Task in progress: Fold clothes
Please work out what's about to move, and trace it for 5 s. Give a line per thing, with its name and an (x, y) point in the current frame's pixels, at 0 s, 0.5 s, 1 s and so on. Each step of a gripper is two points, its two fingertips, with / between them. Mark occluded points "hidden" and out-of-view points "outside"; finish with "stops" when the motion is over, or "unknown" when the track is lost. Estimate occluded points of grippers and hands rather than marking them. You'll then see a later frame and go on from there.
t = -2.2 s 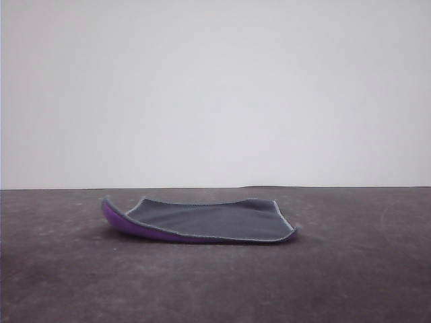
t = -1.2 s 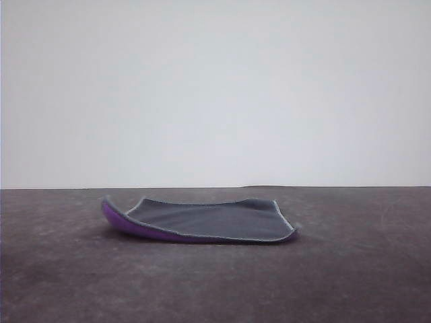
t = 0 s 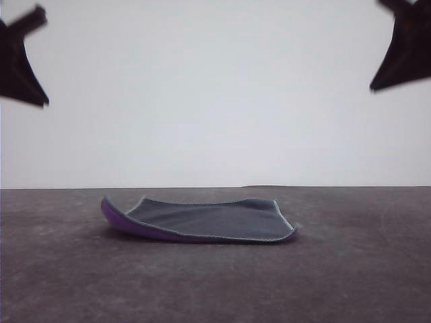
robot's left gripper: (43, 96)/(44, 96) (59, 147)/(60, 147) (50, 153)/(69, 141) (63, 162)/(82, 149) (119, 179)/(134, 168) (135, 206)/(148, 196) (145, 204)/(158, 194) (145, 204)/(158, 194) (146, 203)/(158, 193) (149, 202)/(161, 191) (155, 197)/(155, 197)
robot's right gripper: (372, 82)/(372, 82) (366, 149)/(366, 149) (348, 139)/(376, 156) (336, 129)/(361, 147) (286, 157)/(305, 173) (265, 176)/(283, 193) (250, 190)/(267, 207) (253, 192)/(271, 207) (255, 194)/(269, 206) (251, 194)/(263, 205) (253, 198)/(253, 198)

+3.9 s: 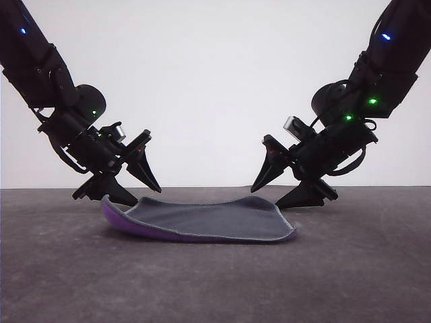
purple and grey cloth: (199, 221) (200, 218) (200, 214) (201, 211) (199, 209) (198, 214) (198, 224) stops
robot's left gripper: (145, 204)/(158, 194) (149, 202)/(161, 191) (155, 197)/(155, 197) (149, 191)/(149, 191) (132, 194)/(132, 194) (120, 196)/(124, 191) (108, 206)/(128, 177) (83, 183)/(105, 161) (32, 92)/(57, 80) outside/(26, 80) outside/(25, 80)
robot's right gripper: (255, 194)/(270, 206) (251, 194)/(265, 207) (256, 200)/(256, 200) (251, 189)/(251, 189) (260, 197)/(261, 197) (267, 196)/(271, 203) (264, 180)/(279, 210) (293, 120)/(313, 140) (335, 42)/(359, 63) (302, 162)/(328, 183) (280, 204)/(304, 229)

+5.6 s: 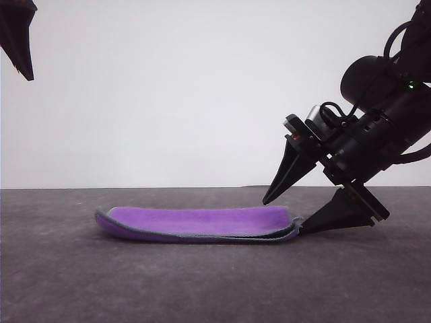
purple and grey cloth: (198, 224) (198, 224) (198, 224) (182, 220) (164, 211) (152, 216) stops
robot's left gripper: outside/(25, 80) outside/(24, 80) outside/(24, 80) outside/(23, 80) outside/(23, 81) outside/(23, 81) outside/(23, 81) outside/(25, 80) outside/(25, 80) (10, 86)/(11, 86) (7, 84)/(8, 84)
robot's right gripper: (269, 207)/(289, 226) (261, 215)/(280, 234) (268, 214)/(286, 232) (242, 208)/(242, 208) (166, 182)/(167, 182) (116, 168)/(138, 197) (150, 169)/(177, 199) (305, 114)/(335, 126) (397, 120)/(427, 130) (408, 122)/(409, 123) (408, 122)/(409, 123)

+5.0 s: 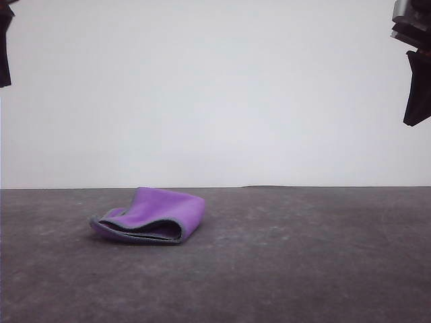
robot's left gripper: (7, 84)/(8, 84) outside outside outside stops
robot's right gripper: (408, 122)/(409, 123) (408, 122)/(409, 123) (408, 122)/(409, 123) (408, 122)/(409, 123) (408, 122)/(409, 122) (405, 103)/(406, 104) outside outside stops

